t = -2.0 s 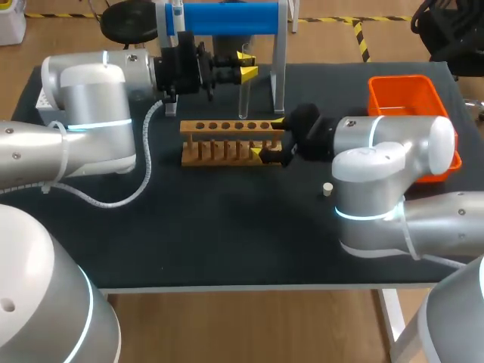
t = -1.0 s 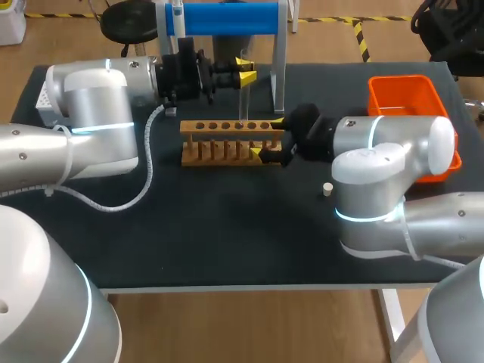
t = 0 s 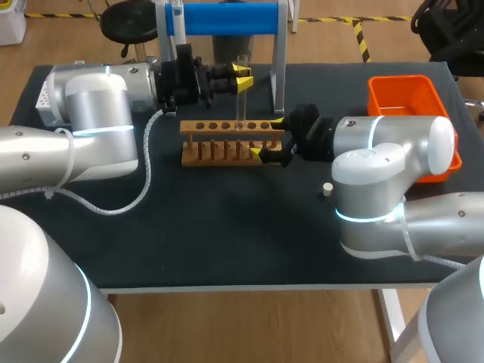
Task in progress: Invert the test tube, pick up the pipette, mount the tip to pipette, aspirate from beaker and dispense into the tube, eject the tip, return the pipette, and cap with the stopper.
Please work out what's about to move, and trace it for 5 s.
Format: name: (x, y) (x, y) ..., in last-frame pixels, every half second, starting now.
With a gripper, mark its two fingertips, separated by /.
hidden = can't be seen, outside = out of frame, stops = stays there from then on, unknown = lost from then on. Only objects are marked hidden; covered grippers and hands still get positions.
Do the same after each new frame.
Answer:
clear glass test tube: (241, 93) (242, 92) (242, 92) (242, 94) (242, 96) (241, 98) (239, 99) (239, 100) (239, 103) stops
robot's left gripper: (251, 72)/(253, 77) (252, 71)/(253, 77) (252, 70)/(254, 76) (252, 73)/(253, 78) (251, 75)/(253, 81) (250, 79)/(252, 84) (249, 79)/(250, 84) (249, 82)/(251, 87) (249, 83)/(251, 89) (248, 85)/(250, 91) (248, 88)/(249, 93)

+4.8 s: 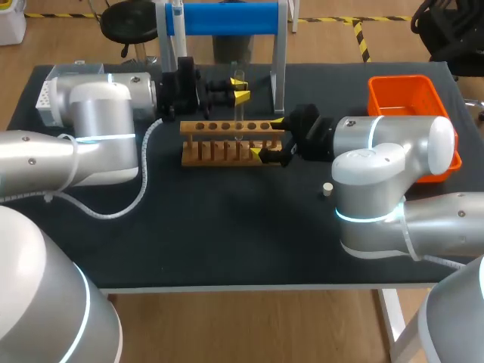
clear glass test tube: (239, 106) (239, 108) (238, 109) (238, 111) (238, 113) (238, 114) stops
robot's left gripper: (248, 87)/(250, 92) (247, 89)/(249, 94) (247, 90)/(249, 96) (246, 92)/(248, 98) (246, 94)/(248, 99) (246, 96)/(248, 101) (245, 97)/(247, 102) (243, 90)/(248, 106) (227, 79)/(236, 101) (208, 79)/(219, 102) (172, 73)/(189, 93)

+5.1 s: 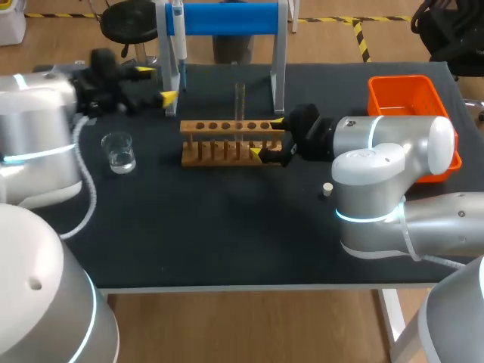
robot's left gripper: (155, 73)/(173, 92) (68, 90)/(98, 102) (52, 92)/(86, 97) (53, 87)/(85, 92) (48, 86)/(80, 90) (50, 86)/(82, 90) (50, 86)/(82, 90) (51, 84)/(82, 89) (50, 83)/(81, 88) (60, 83)/(91, 90) (60, 80)/(89, 84)

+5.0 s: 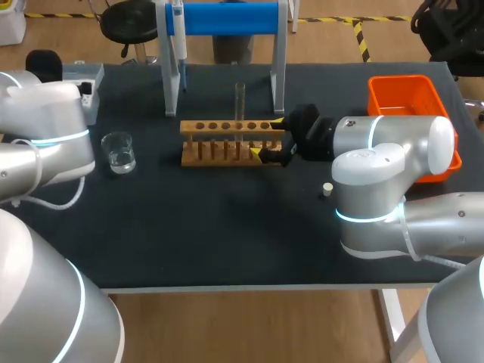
robot's left gripper: (60, 80)/(89, 84) (66, 81)/(82, 83) (67, 80)/(83, 82) (68, 80)/(83, 82) (68, 80)/(83, 82) (68, 80)/(83, 82) (69, 80)/(83, 82) (72, 81)/(81, 82) (75, 81)/(78, 81) (75, 80)/(78, 80) (74, 76)/(76, 77)

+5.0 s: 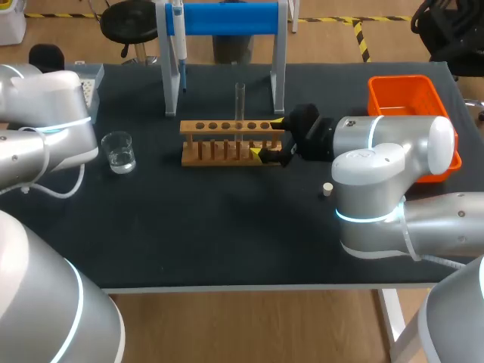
blue pipette tip: hidden hidden hidden hidden hidden hidden (99, 76) (116, 82) (116, 85) (160, 94) (206, 106)
robot's left gripper: (74, 76)/(76, 77) (71, 71)/(74, 72) (70, 66)/(73, 66) (70, 60)/(72, 60) (93, 53)/(95, 54) (86, 56)/(88, 58) (100, 61)/(101, 63) (120, 66)/(121, 68) (121, 69)/(122, 71) (164, 81)/(164, 83) (215, 89)/(216, 91)

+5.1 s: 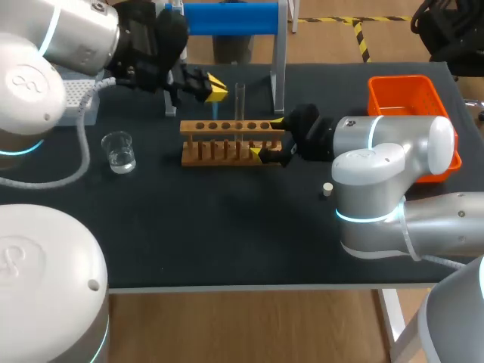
blue pipette tip: (215, 108) (242, 113) (246, 113) stops
robot's left gripper: (224, 90)/(225, 93) (252, 96)/(253, 98) (259, 95)/(259, 98) stops
robot's right gripper: (250, 151)/(268, 127) (250, 151)/(268, 127) (250, 151)/(268, 127) (257, 143)/(274, 118) (269, 135)/(277, 105) (293, 133)/(291, 102) (283, 132)/(278, 100) (269, 133)/(263, 100) (258, 133)/(251, 102) (245, 132)/(239, 101) (238, 128)/(232, 101)

